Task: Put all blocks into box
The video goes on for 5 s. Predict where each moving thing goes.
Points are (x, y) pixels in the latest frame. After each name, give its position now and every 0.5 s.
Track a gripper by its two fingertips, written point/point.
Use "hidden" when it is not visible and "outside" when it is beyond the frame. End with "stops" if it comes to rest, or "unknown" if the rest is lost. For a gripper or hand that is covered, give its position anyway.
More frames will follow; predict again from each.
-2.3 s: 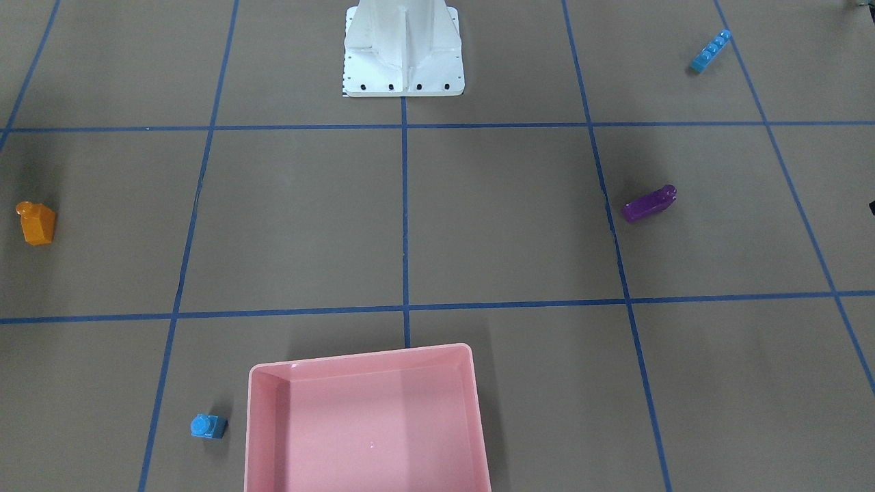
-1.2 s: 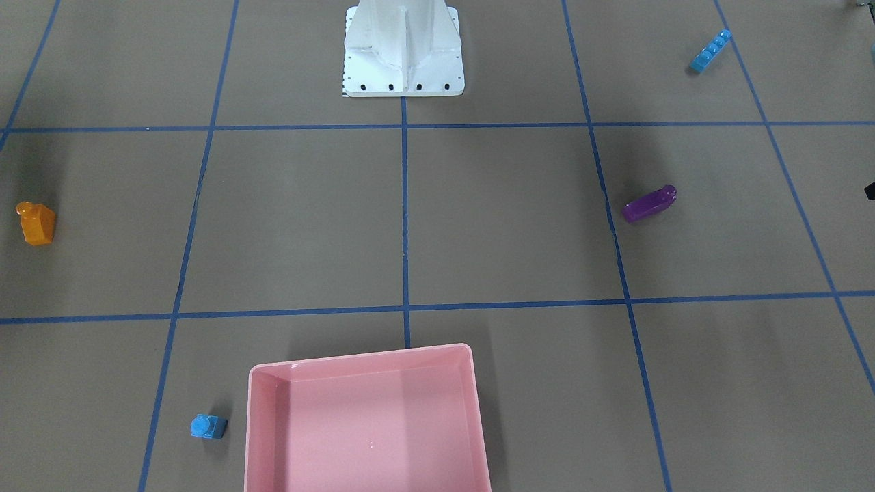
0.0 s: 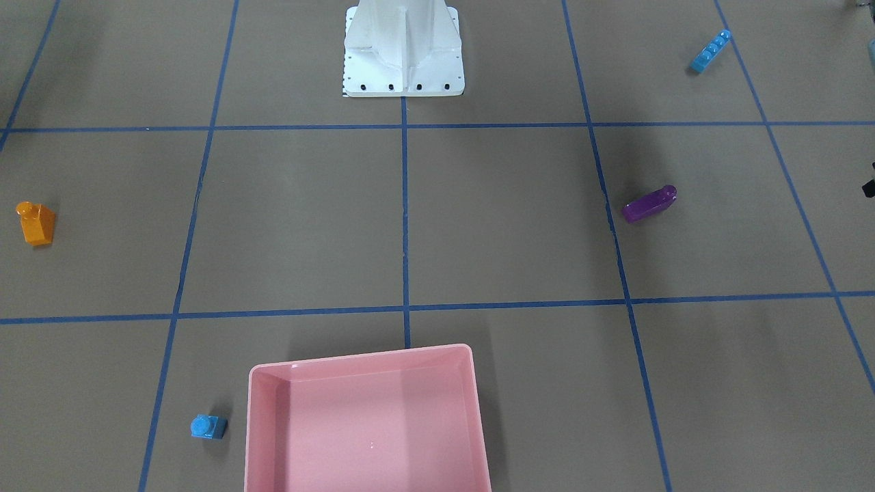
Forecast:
green block: hidden hidden hidden hidden hidden hidden (62, 318) (209, 382) (319, 426) (348, 428) (345, 424)
robot's left gripper: outside/(868, 194) outside/(869, 194) outside/(869, 193) outside/(869, 198) outside/(837, 197) (807, 192)/(762, 176) (794, 163)/(750, 144) (780, 132)/(739, 110) (757, 117)/(720, 95) (732, 100)/(698, 78) (721, 74)/(690, 53)
robot's right gripper: outside outside outside outside outside outside (161, 352)/(138, 352) (274, 414)/(250, 409) (335, 428)/(313, 421) (364, 430)/(313, 415) (366, 438)/(304, 422)

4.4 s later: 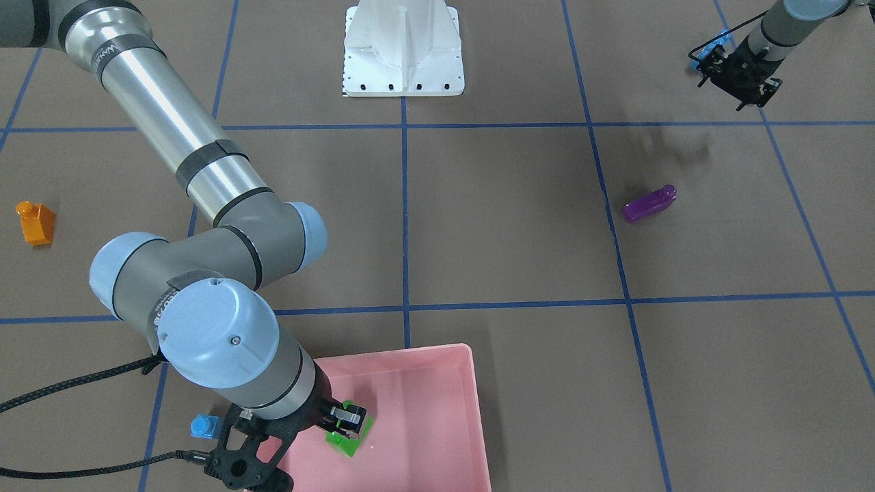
long blue block: (710, 51) (710, 51) (710, 51) (708, 50) (702, 50) (696, 49) (654, 113) (603, 194) (552, 274) (506, 330) (462, 380)
orange block: (37, 223) (37, 223) (37, 223) (37, 223) (37, 223) (37, 223) (37, 223) (37, 223) (37, 223) (74, 257) (121, 301)
robot's left gripper: (736, 106)/(701, 84) (722, 80)/(690, 58) (722, 66)/(692, 46) (724, 64)/(697, 46) (715, 57)/(703, 51) (694, 58)/(681, 52) (651, 126)/(636, 120) (614, 198)/(595, 193) (562, 281)/(540, 279) (484, 381)/(461, 382) (447, 409)/(422, 411)
robot's right gripper: (355, 429)/(317, 417) (369, 435)/(307, 418) (321, 442)/(260, 426) (169, 418)/(115, 407) (59, 391)/(7, 386) (37, 337)/outside (56, 267)/(10, 271) (65, 234)/(18, 243) (62, 212)/(17, 222) (57, 220)/(40, 224) (76, 264)/(55, 267)

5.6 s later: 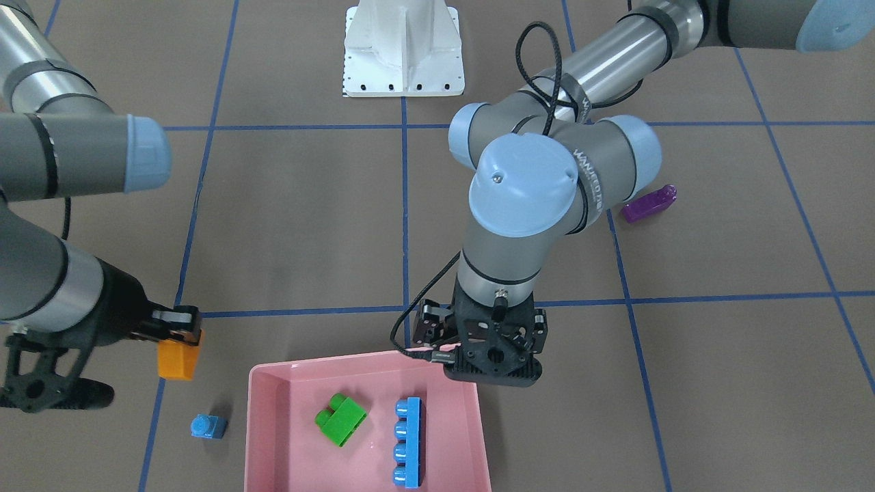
orange block: (178, 354) (285, 375) (384, 394) stops
purple block: (649, 204) (649, 204) (649, 204) (649, 204) (649, 204) (650, 204) (657, 209) (659, 218) (656, 231) (653, 245) (642, 258)
robot's left gripper: (509, 357)/(443, 350) (635, 275)/(579, 254) (693, 228)/(648, 203) (663, 212)/(630, 182) (652, 209)/(625, 180) (664, 217)/(639, 187) (675, 221)/(649, 191) (677, 222)/(655, 198) (680, 218)/(668, 206) (684, 234)/(666, 223) (649, 266)/(627, 255)
robot's right gripper: (206, 342)/(182, 341) (320, 398)/(296, 395) (351, 401)/(294, 393) (326, 418)/(263, 409) (304, 426)/(240, 417) (290, 424)/(227, 416) (287, 424)/(224, 416) (264, 433)/(200, 426) (238, 442)/(173, 436) (224, 426)/(164, 420) (219, 424)/(162, 418)

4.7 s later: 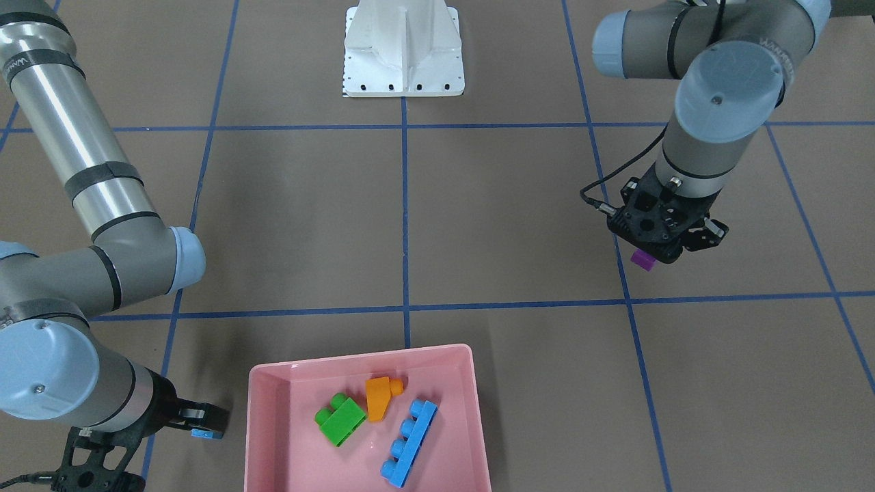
purple block: (652, 249) (637, 262) (622, 275) (586, 309) (490, 403) (464, 409) (446, 404) (431, 400) stops
small blue block: (208, 426) (208, 426) (208, 426) (204, 434) (189, 464) (224, 466) (264, 464) (298, 462) stops
robot's left gripper: (669, 247)/(650, 235) (646, 269)/(624, 257) (641, 271)/(618, 260) (600, 313)/(575, 304) (503, 400)/(478, 394) (469, 408)/(435, 400) (506, 403)/(441, 388) (677, 385)/(610, 366) (824, 312)/(761, 293) outside outside
robot's right gripper: (220, 424)/(161, 417) (220, 426)/(163, 419) (237, 425)/(182, 420) (231, 423)/(206, 421) (210, 458)/(188, 455) (270, 457)/(247, 452) (322, 433)/(283, 427) (277, 401)/(216, 392) (43, 352)/outside outside outside

